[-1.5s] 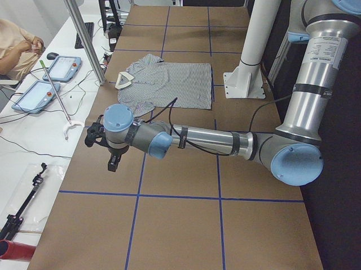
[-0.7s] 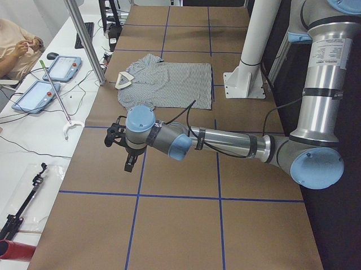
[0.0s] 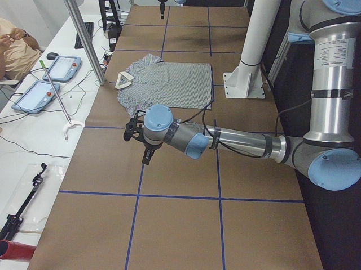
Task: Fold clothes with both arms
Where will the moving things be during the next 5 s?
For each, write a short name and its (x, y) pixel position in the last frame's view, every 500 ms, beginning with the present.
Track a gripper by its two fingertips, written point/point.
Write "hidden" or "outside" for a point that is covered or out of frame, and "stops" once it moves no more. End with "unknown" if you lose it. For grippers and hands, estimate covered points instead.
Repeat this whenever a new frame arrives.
robot's left gripper: (148, 159)/(155, 141) (157, 144)/(162, 125) (159, 139)/(164, 121) (160, 139)/(165, 121) (159, 140)/(165, 122) (160, 140)/(165, 122) (160, 140)/(165, 122) (159, 138)/(165, 121) (149, 121)/(154, 106) (143, 112)/(145, 101) (134, 117)/(136, 108)
robot's right gripper: (162, 21)/(162, 18) (149, 40)/(152, 36) (147, 52)/(152, 48) (149, 56)/(152, 53) (149, 56)/(150, 55) (147, 57)/(147, 57) (145, 70)/(145, 70) (138, 73)/(139, 73) (138, 67)/(143, 65) (152, 52)/(157, 52) (155, 50)/(161, 49)

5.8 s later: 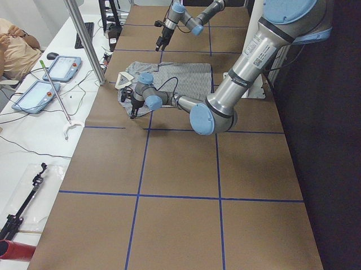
robot's left gripper: (132, 119)/(133, 115) (132, 108)/(132, 108) (140, 95)/(140, 95) (138, 98)/(138, 97) (146, 92)/(146, 84) (166, 87)/(166, 77) (173, 92)/(173, 80) (174, 94)/(173, 83) (174, 95)/(173, 84) (174, 96)/(173, 84) (176, 97)/(174, 86)
robot's right gripper: (157, 52)/(162, 51) (157, 52)/(162, 51) (157, 52)/(162, 52) (158, 53)/(163, 53) (163, 55)/(168, 55) (188, 61)/(194, 59) (203, 64)/(209, 60) (206, 64)/(211, 61) (206, 66)/(211, 62) (209, 65)/(209, 65) (209, 63)/(209, 63)

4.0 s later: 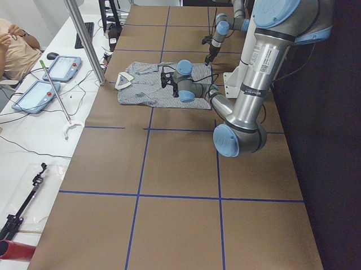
striped polo shirt: (165, 85) (166, 85) (166, 85) (166, 84) (166, 84) (166, 84) (166, 84) (170, 83) (174, 81) (172, 83) (169, 84)
robot's left gripper: (174, 95)/(173, 84) (174, 96)/(173, 84) (176, 98)/(174, 86) (196, 104)/(193, 94) (206, 112)/(203, 103) (210, 111)/(207, 104) (210, 110)/(208, 105) (210, 102)/(210, 102) (220, 92)/(220, 92) (232, 89)/(232, 89) (198, 91)/(198, 91)
robot's right gripper: (206, 66)/(211, 62) (209, 65)/(209, 65) (209, 63)/(209, 63) (208, 60)/(208, 60) (208, 60)/(208, 60) (208, 60)/(208, 60) (208, 60)/(208, 60) (208, 60)/(208, 59) (214, 53)/(214, 53) (216, 48)/(216, 48) (192, 55)/(192, 55)

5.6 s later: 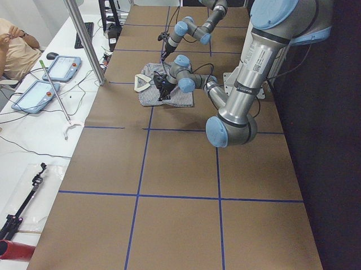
robot's left gripper: (160, 101)/(160, 100) (147, 104)/(147, 103) (145, 104)/(145, 103) (145, 105)/(145, 104) (145, 99)/(144, 97) (147, 97)/(146, 93) (147, 98)/(146, 94) stops
robot's right gripper: (163, 61)/(163, 61) (152, 62)/(152, 62) (148, 61)/(148, 61) (146, 63)/(146, 63) (146, 63)/(147, 62) (154, 58)/(156, 56) (175, 59)/(179, 56) (179, 62)/(182, 59) (178, 64)/(182, 61) (179, 64)/(181, 62) (181, 61)/(181, 61)

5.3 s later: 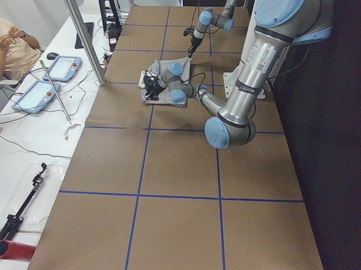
striped polo shirt: (166, 82) (185, 76) (193, 74) (193, 74) (193, 74) (193, 74) (190, 76) (187, 79) (182, 82) (175, 85) (171, 87)
robot's left gripper: (147, 99)/(146, 95) (154, 96)/(153, 92) (176, 95)/(174, 91) (198, 96)/(195, 91) (200, 99)/(198, 94) (199, 99)/(196, 95) (194, 97)/(194, 97) (180, 101)/(180, 101) (150, 98)/(150, 98) (140, 97)/(140, 97) (138, 96)/(137, 92)
robot's right gripper: (190, 58)/(191, 58) (221, 55)/(221, 55) (212, 53)/(215, 50) (198, 48)/(204, 45) (196, 50)/(203, 47) (196, 52)/(202, 48) (196, 53)/(202, 49) (196, 53)/(202, 49) (196, 53)/(202, 49) (195, 53)/(202, 50) (195, 57)/(202, 54)

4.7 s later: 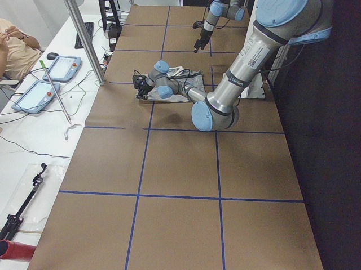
robot's left gripper: (138, 98)/(138, 97) (142, 97)/(141, 93) (145, 101)/(145, 96) (147, 102)/(146, 97) (147, 103)/(146, 98) (147, 103)/(146, 99) (147, 104)/(146, 99) (160, 96)/(159, 92) (196, 95)/(193, 91) (208, 101)/(206, 96) (211, 102)/(208, 98)
robot's right gripper: (195, 54)/(201, 50) (196, 61)/(202, 58) (196, 68)/(202, 66) (195, 73)/(201, 70) (194, 74)/(200, 71) (196, 74)/(198, 72) (197, 73)/(197, 73) (198, 69)/(198, 69) stops

